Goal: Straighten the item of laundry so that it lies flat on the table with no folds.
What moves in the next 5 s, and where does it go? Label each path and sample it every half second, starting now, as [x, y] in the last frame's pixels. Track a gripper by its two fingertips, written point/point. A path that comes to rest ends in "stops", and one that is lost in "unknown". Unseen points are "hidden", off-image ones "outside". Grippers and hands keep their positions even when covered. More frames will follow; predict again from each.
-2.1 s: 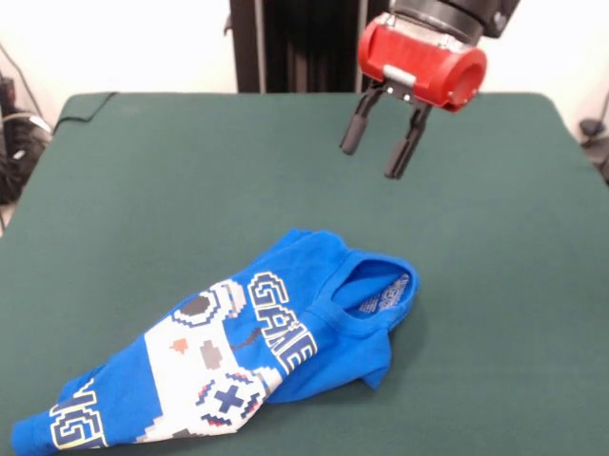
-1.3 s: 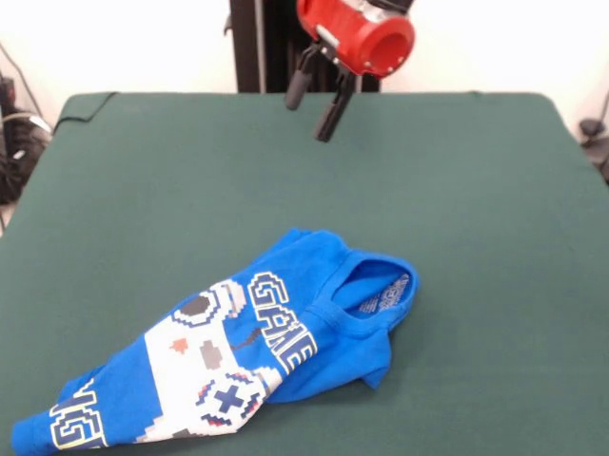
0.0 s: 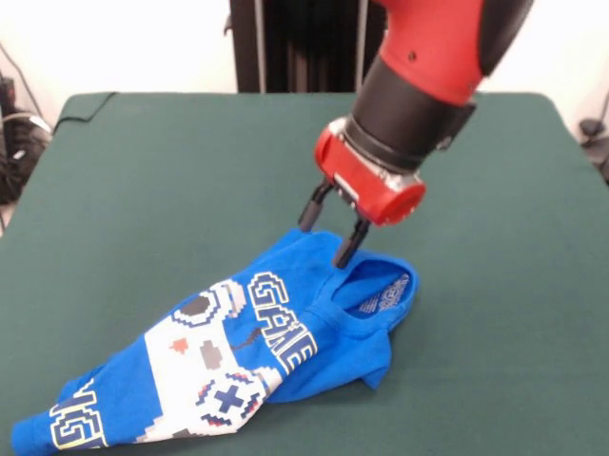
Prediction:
blue printed T-shirt: [238, 349] [239, 349] [247, 350] [256, 349] [262, 347] stops
gripper: [328, 256]/[304, 229] [352, 292]/[327, 265] [372, 308]/[346, 282] [383, 313]/[357, 285] [394, 311]/[368, 282] [401, 310]/[376, 280] [414, 324]/[388, 294] [432, 328]/[404, 297] [454, 315]/[425, 282] [461, 343]/[431, 311] [466, 361]/[435, 330]

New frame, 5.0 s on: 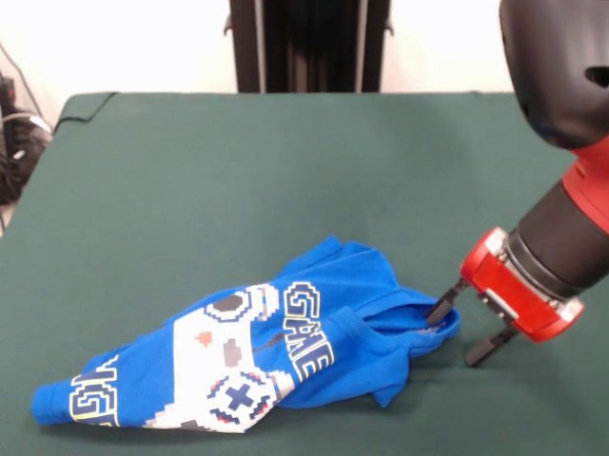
blue printed T-shirt: [265, 348] [265, 348] [265, 348] [266, 349] [266, 349] [278, 345] [293, 342] [310, 334] [408, 292] [490, 244] [517, 216]
gripper: [466, 361]/[435, 330] [466, 364]/[435, 333] [466, 365]/[435, 333] [450, 357]/[450, 357] [449, 356]/[449, 356] [464, 332]/[464, 332] [468, 320]/[468, 320] [460, 296]/[460, 296] [544, 225]/[544, 225] outside [534, 108]/[534, 108]

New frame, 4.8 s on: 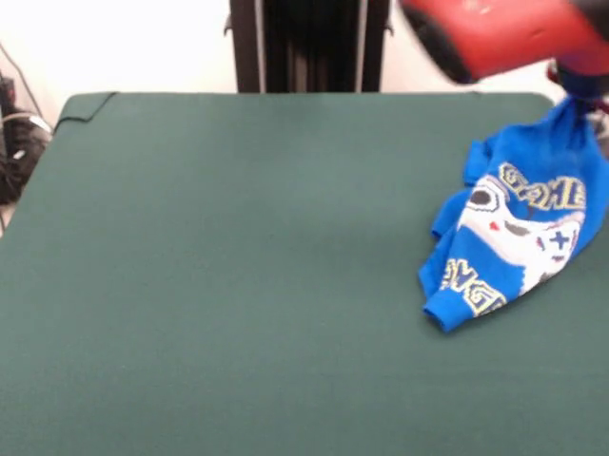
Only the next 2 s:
blue printed T-shirt: [522, 217] [510, 214] [495, 205] [451, 202] [423, 167]
gripper: [594, 111]/[594, 111] [497, 108]/[497, 108] [488, 106]/[488, 106] [434, 135]/[434, 135] [423, 49]/[423, 49]

